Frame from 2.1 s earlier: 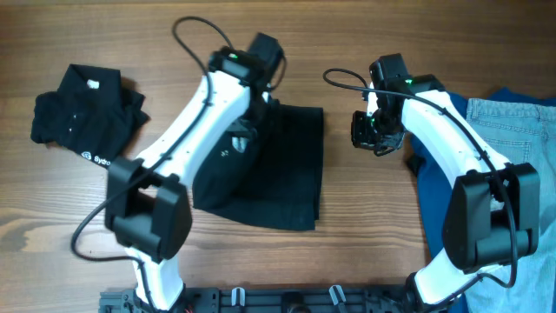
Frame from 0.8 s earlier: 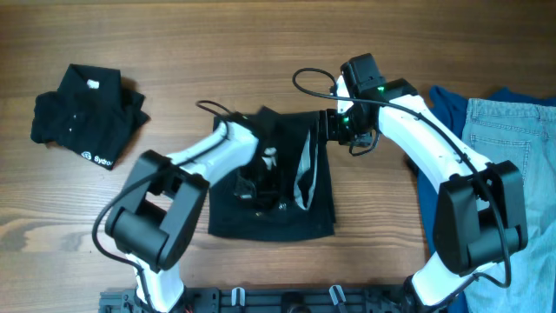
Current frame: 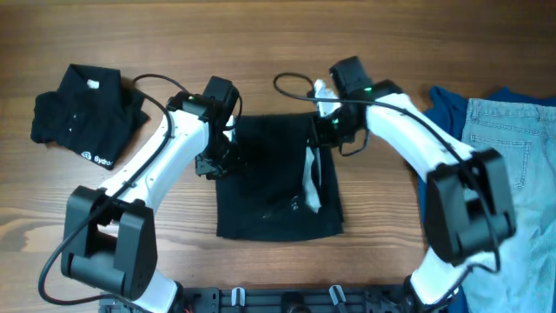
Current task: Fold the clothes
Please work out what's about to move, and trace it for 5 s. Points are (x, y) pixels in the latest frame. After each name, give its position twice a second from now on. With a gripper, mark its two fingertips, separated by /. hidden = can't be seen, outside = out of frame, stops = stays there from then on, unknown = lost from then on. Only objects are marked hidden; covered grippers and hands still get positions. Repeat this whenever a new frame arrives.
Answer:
black shorts: (278, 177) (295, 162) (295, 162) (311, 169) (323, 174) (338, 169) (342, 154) (319, 161) (304, 149) stops
robot's left gripper: (228, 176)/(243, 174) (233, 177)/(252, 174) (229, 175)/(250, 173) (222, 173)/(247, 171) (251, 149)/(251, 149) (248, 134)/(264, 136) (256, 130)/(271, 132) (241, 170)/(241, 170) (218, 177)/(240, 179) (228, 132)/(257, 126) (248, 133)/(271, 127)
robot's right gripper: (306, 138)/(306, 138) (325, 152)/(348, 150) (307, 184)/(313, 183) (337, 185)/(355, 183) (341, 189)/(345, 189) (372, 163)/(372, 163) (373, 111)/(381, 114) (368, 180)/(375, 183) (359, 129)/(364, 131) (355, 141)/(359, 142) (346, 164)/(347, 164)

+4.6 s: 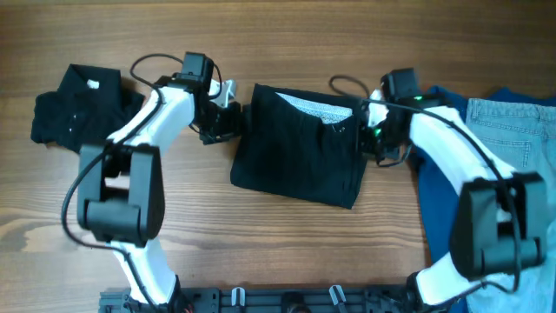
black shorts: (301, 145) (303, 146) (279, 133) (228, 119) (172, 112) (116, 105) (91, 104) (85, 105) stops
robot's left gripper: (231, 138)/(260, 131) (261, 134)/(278, 130) (271, 143)/(271, 143) (123, 53)/(123, 53) (37, 112)/(49, 87) (10, 108)/(10, 108) (63, 138)/(68, 131) (94, 98)/(125, 91) (113, 128)/(170, 126) stops
robot's right gripper: (350, 154)/(353, 154) (346, 164)/(347, 164) (351, 171)/(351, 171) (358, 128)/(359, 128) (358, 129)/(359, 129) (357, 128)/(359, 128) (357, 125)/(359, 126) (379, 82)/(392, 80) (375, 103)/(425, 88) (376, 97)/(428, 85) (377, 151)/(430, 131)

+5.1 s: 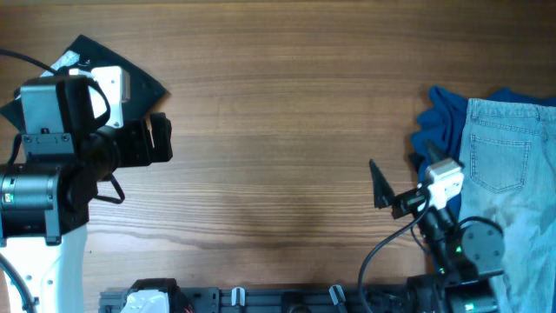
robot's left gripper: (113, 128)/(169, 126) (113, 128)/(169, 126) (113, 128)/(169, 126) (113, 128)/(169, 126) (104, 141)/(163, 139) (98, 142)/(159, 142) (128, 163)/(177, 160) (140, 168)/(183, 164) stops
robot's right gripper: (373, 161)/(423, 142) (373, 169)/(418, 156) stops

